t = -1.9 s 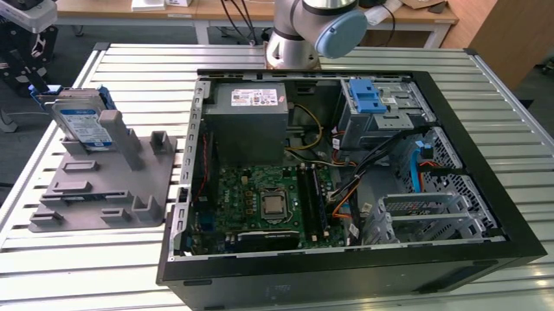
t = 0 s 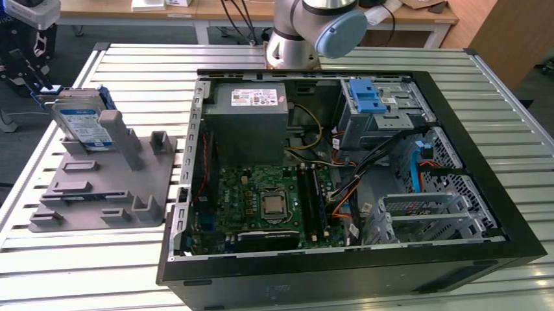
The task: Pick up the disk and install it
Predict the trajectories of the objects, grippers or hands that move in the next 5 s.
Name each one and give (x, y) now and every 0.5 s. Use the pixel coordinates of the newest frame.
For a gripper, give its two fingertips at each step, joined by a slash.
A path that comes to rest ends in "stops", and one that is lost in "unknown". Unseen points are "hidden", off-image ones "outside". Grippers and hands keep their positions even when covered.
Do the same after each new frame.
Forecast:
gripper: (48, 89)/(38, 94) (50, 88)/(36, 95) (51, 87)/(34, 96) (55, 83)/(28, 98) stops

